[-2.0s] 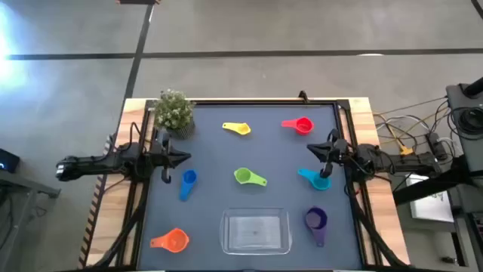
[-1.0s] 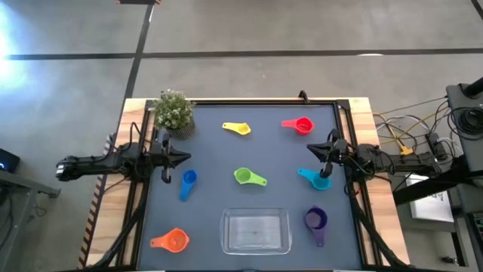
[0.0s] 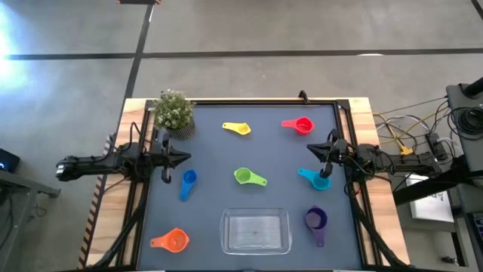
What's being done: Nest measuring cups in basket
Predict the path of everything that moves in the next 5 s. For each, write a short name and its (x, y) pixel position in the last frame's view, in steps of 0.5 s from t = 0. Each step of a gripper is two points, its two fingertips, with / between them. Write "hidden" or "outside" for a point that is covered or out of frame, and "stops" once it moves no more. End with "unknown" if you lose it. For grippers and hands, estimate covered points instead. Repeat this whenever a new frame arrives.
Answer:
robot's right gripper: (305, 148)/(305, 148) (305, 148)/(305, 148) (305, 148)/(305, 148) (305, 148)/(305, 148) (306, 146)/(306, 146) (307, 144)/(307, 143) (289, 152)/(289, 152) (280, 170)/(280, 170) (274, 185)/(274, 185) (268, 180)/(267, 172) (265, 176)/(265, 167)

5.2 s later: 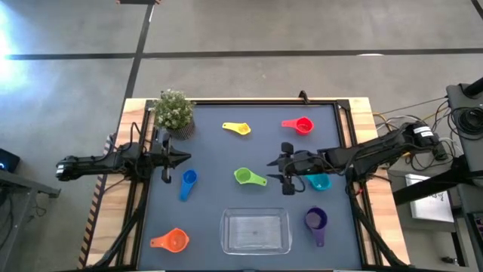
robot's right gripper: (268, 174)/(268, 166) (278, 172)/(279, 165) (292, 169)/(294, 163) (303, 169)/(305, 163) (318, 173)/(321, 168) (319, 175)/(321, 169) (316, 192)/(316, 186) (316, 211)/(315, 204) (314, 212)/(313, 206) (313, 209)/(313, 208) (310, 211)/(310, 210)

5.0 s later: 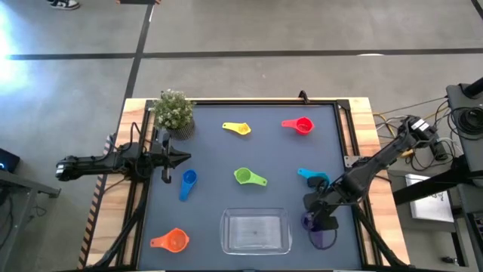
purple measuring cup: (314, 226) (305, 218) (296, 194) (289, 177) (281, 160) stops
robot's left gripper: (191, 156)/(191, 156) (191, 156)/(191, 156) (191, 156)/(191, 156) (191, 156)/(191, 156) (191, 156)/(191, 156) (191, 156)/(191, 156) (191, 156)/(191, 156) (191, 156)/(191, 156) (187, 145)/(187, 145) (193, 144)/(193, 144) (246, 157)/(246, 157)
robot's right gripper: (310, 211)/(310, 210) (305, 204)/(305, 203) (297, 180)/(296, 179) (285, 149)/(285, 149) (283, 147)/(283, 147) (283, 146)/(284, 142) (276, 151)/(275, 144) (287, 176)/(285, 169) (298, 186)/(296, 179) stops

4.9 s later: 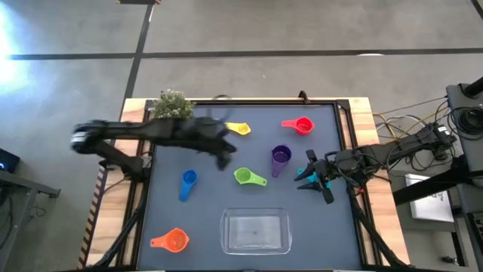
orange measuring cup: (172, 240) (172, 240) (172, 240) (172, 240) (172, 240) (172, 240) (186, 217) (199, 193) (213, 170) (254, 153) (268, 138)
robot's left gripper: (237, 151)/(237, 151) (228, 172)/(228, 172) (195, 204)/(195, 204) (187, 226)/(187, 226) (178, 226)/(178, 226) (169, 229)/(173, 238) (169, 232)/(172, 238) (178, 215)/(178, 215) (211, 162)/(211, 162) (253, 147)/(253, 147) (262, 127)/(262, 127)
robot's right gripper: (298, 187)/(296, 181) (298, 190)/(296, 183) (297, 189)/(295, 183) (297, 189)/(295, 183) (297, 189)/(295, 183) (297, 189)/(295, 183) (297, 189)/(295, 183) (297, 189)/(295, 183) (298, 189)/(295, 183) (299, 175)/(298, 169) (298, 149)/(301, 143)

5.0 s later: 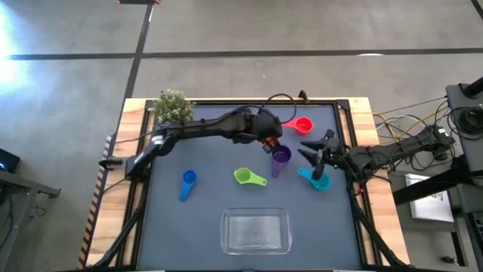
orange measuring cup: (268, 138) (270, 138) (272, 140) (275, 143) (285, 152) (286, 157) (282, 154) stops
robot's left gripper: (262, 127)/(262, 127) (265, 127)/(265, 127) (266, 129)/(266, 129) (256, 130)/(261, 137) (244, 137)/(252, 149) (240, 165)/(246, 175) (235, 173)/(237, 180) (232, 174)/(234, 180) (232, 175)/(233, 181) (231, 169)/(234, 175) (235, 162)/(236, 167)
robot's right gripper: (298, 149)/(301, 143) (288, 141)/(296, 131) (276, 138)/(283, 130) (283, 133)/(283, 133) (294, 143)/(294, 143) (290, 145)/(290, 145) (286, 142)/(286, 142) (285, 139)/(286, 136) (285, 135)/(286, 130) (286, 143)/(288, 138) (285, 147)/(286, 143)

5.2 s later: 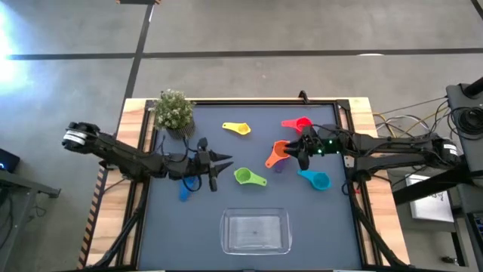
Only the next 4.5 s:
red measuring cup: (300, 125) (300, 125) (300, 125) (300, 125) (300, 125) (300, 125) (300, 122) (286, 129) (278, 139) (277, 146)
robot's left gripper: (232, 158)/(233, 162) (231, 146)/(232, 149) (240, 141)/(240, 144) (237, 140)/(238, 143) (227, 138)/(227, 141) stops
robot's right gripper: (284, 151)/(285, 146) (295, 146)/(298, 141) (301, 138)/(306, 134) (299, 134)/(305, 130) (299, 130)/(305, 126) (299, 130)/(304, 126) (299, 126)/(299, 126) (288, 124)/(288, 124) (279, 150)/(279, 150) (283, 152)/(283, 152)

